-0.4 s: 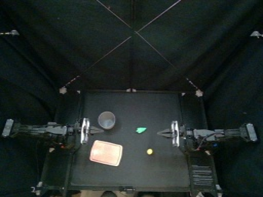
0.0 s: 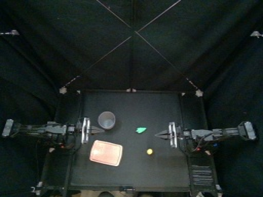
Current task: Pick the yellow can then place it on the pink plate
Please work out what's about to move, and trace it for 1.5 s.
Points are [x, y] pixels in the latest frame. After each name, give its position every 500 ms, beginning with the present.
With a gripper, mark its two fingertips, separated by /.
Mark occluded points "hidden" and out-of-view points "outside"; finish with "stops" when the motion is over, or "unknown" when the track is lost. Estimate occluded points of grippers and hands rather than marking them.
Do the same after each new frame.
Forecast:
right gripper: [155, 135]/[155, 135] [152, 144]/[152, 143] [154, 151]/[154, 148] [152, 155]/[151, 150]

